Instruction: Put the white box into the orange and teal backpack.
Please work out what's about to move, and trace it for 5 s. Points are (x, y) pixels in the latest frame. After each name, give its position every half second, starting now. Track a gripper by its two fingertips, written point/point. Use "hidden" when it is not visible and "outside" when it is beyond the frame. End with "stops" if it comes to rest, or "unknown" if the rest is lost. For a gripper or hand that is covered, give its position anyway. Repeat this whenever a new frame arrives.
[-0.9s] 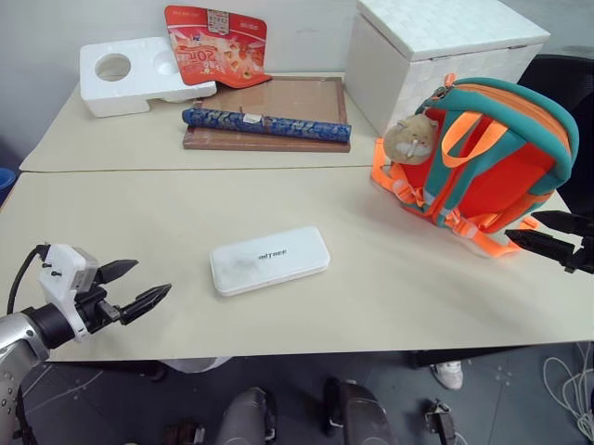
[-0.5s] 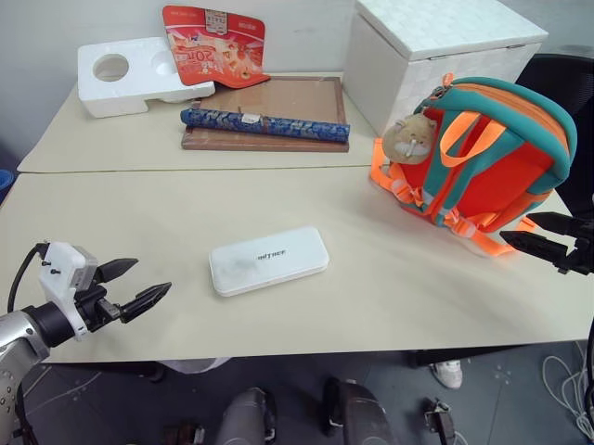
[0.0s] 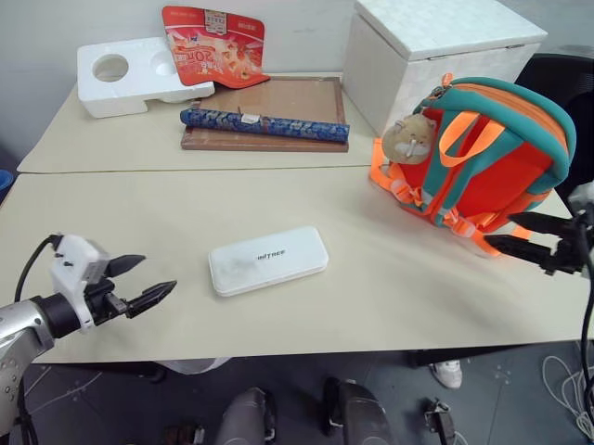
white flat box: (269, 261) (269, 261) (285, 256) (286, 255) (291, 255) (292, 243) (289, 237) (296, 188) (277, 166) (246, 118) (299, 118)
orange and teal backpack: (485, 156) (485, 156) (485, 156) (485, 156) (485, 156) (485, 156) (485, 156) (485, 154) (481, 147) (471, 157) (450, 204)
tan plush hamster keychain: (409, 140) (409, 140) (409, 140) (409, 140) (409, 140) (409, 140) (409, 140) (409, 137) (405, 124) (390, 148) (385, 214)
left gripper: (177, 282)/(146, 257) (202, 271)/(192, 271) (226, 262)/(221, 261) (221, 266)/(212, 262) (245, 257)/(235, 259) (274, 247)/(264, 250) (274, 242)/(265, 245) (273, 199)/(264, 205) (260, 177)/(251, 184) (234, 133)/(226, 142) (275, 138)/(263, 148)
right gripper: (484, 237)/(508, 217) (368, 242)/(375, 241) (342, 248)/(347, 250) (344, 252)/(349, 253) (347, 249)/(350, 250) (347, 249)/(351, 251) (383, 236)/(394, 236) (467, 199)/(500, 191) (419, 161)/(451, 152) (399, 190)/(432, 176) (454, 244)/(478, 222)

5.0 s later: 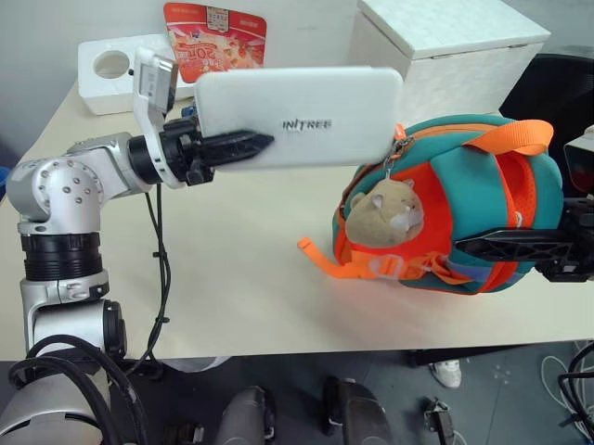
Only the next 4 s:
white flat box: (299, 118) (313, 159) (386, 190) hidden hidden hidden hidden hidden hidden
orange and teal backpack: (450, 204) (452, 205) (443, 200) (438, 198) (443, 198) (444, 200) (443, 198) (436, 200) (445, 204)
tan plush hamster keychain: (385, 214) (385, 210) (364, 219) (365, 212) (369, 201) (376, 203) (376, 181) (303, 211) (316, 243)
left gripper: (275, 138)/(263, 148) (289, 179)/(278, 181) (375, 199)/(368, 190) (342, 222)/(335, 177) (359, 213)/(354, 159) (381, 234)/(374, 193) (366, 197)/(358, 178) (291, 220)/(288, 201) (307, 257)/(307, 231)
right gripper: (454, 244)/(478, 222) (449, 249)/(473, 225) (415, 244)/(445, 220) (410, 244)/(441, 220) (409, 238)/(440, 216) (400, 241)/(432, 218) (404, 240)/(435, 217) (420, 242)/(448, 220) (438, 257)/(464, 231)

